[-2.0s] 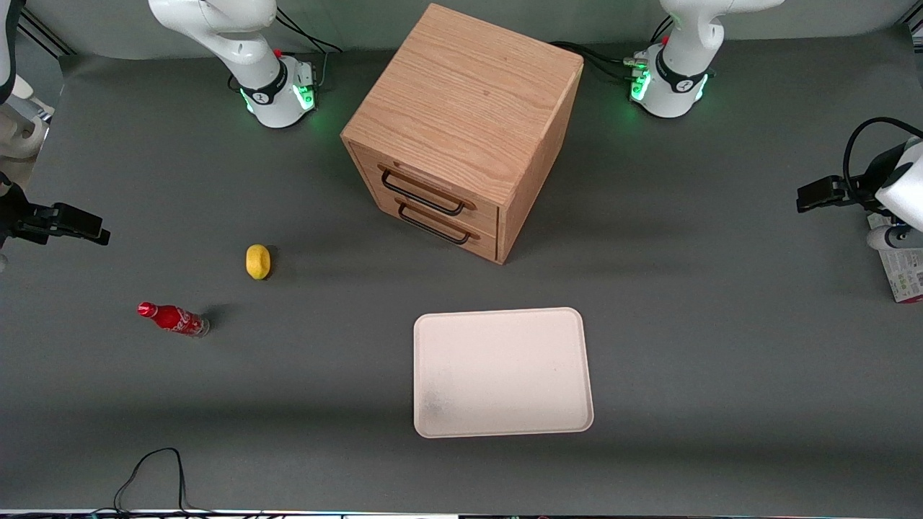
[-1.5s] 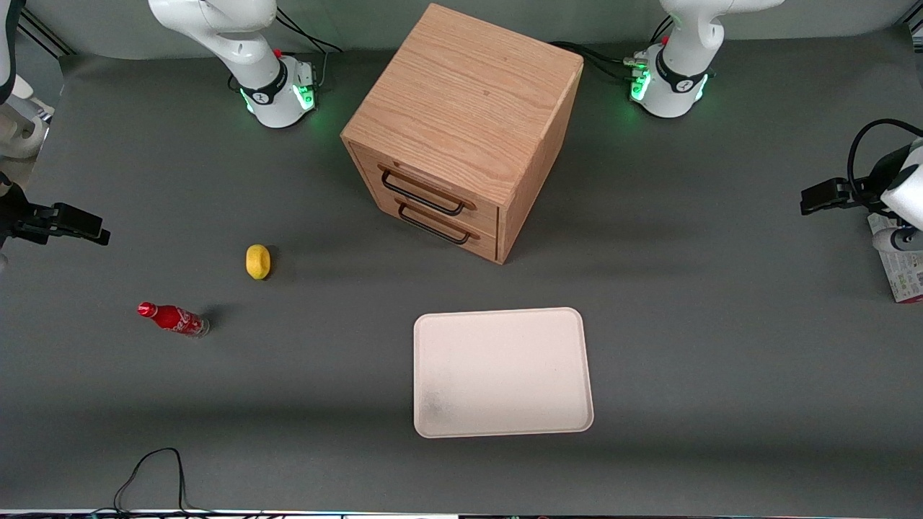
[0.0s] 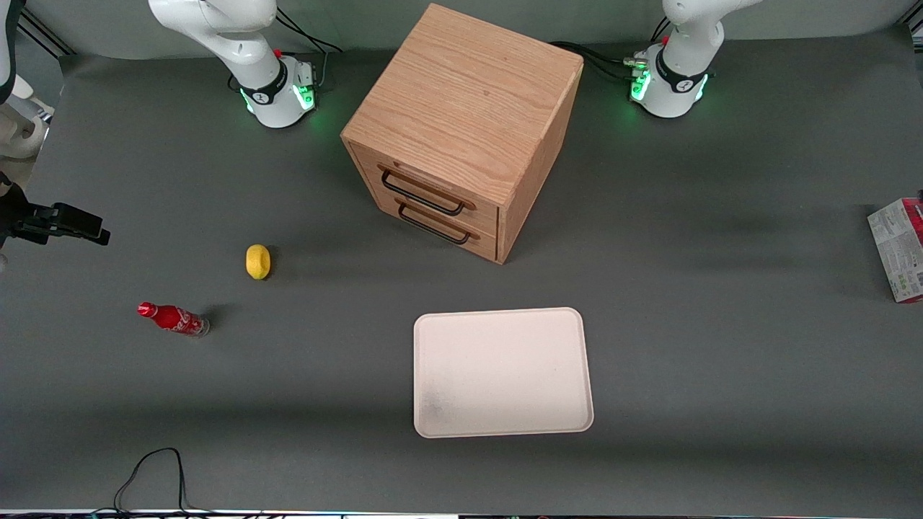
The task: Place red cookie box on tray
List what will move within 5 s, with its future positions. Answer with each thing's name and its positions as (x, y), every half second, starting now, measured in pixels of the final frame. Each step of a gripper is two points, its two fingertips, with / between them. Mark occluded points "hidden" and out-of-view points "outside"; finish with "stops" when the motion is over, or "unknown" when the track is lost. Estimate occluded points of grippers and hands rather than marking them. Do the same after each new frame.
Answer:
gripper: outside outside outside outside outside (897, 239)/outside (895, 240)/outside (907, 241)/(914, 242) (910, 242)/(911, 242) outside outside

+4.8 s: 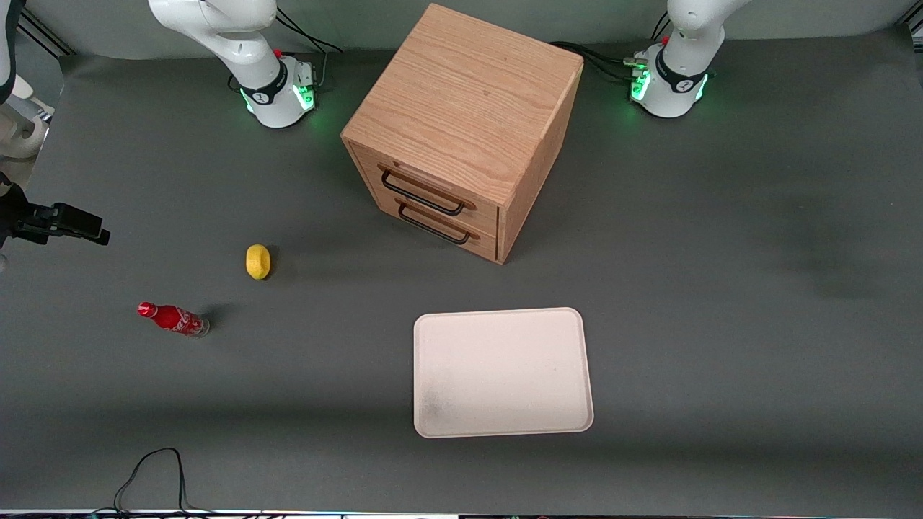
red cookie box: hidden (906, 232) (804, 246) (661, 276) (587, 315) (565, 339) (574, 353) stops
gripper: outside outside (781, 238)/(784, 237) (651, 263)/(653, 262) (570, 308)/(572, 308) (560, 337)/(562, 337) (569, 345)/(571, 345) (565, 346)/(572, 345) (550, 347)/(588, 344) (581, 330)/(627, 326) (685, 283)/(739, 280)

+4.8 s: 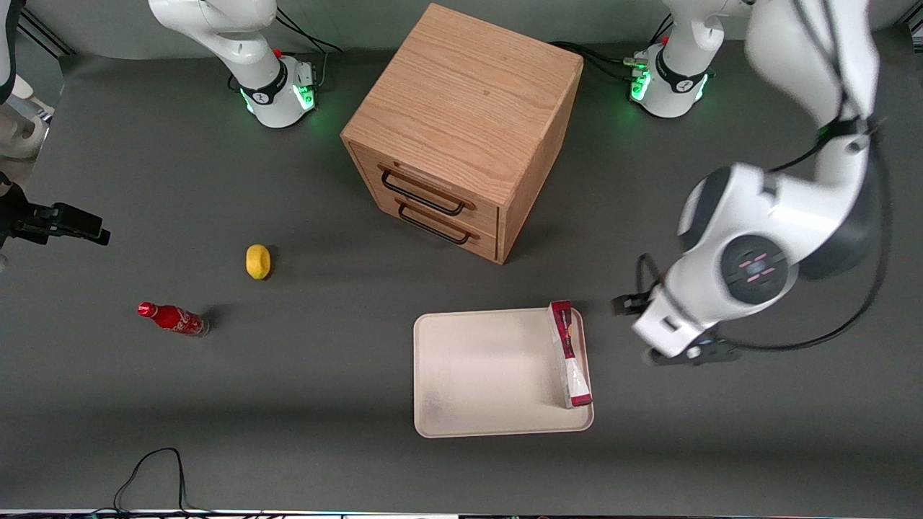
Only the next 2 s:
gripper: (624, 311)/(675, 307) (743, 259)/(799, 254) (793, 223)/(852, 217) (808, 214)/(869, 207) unknown

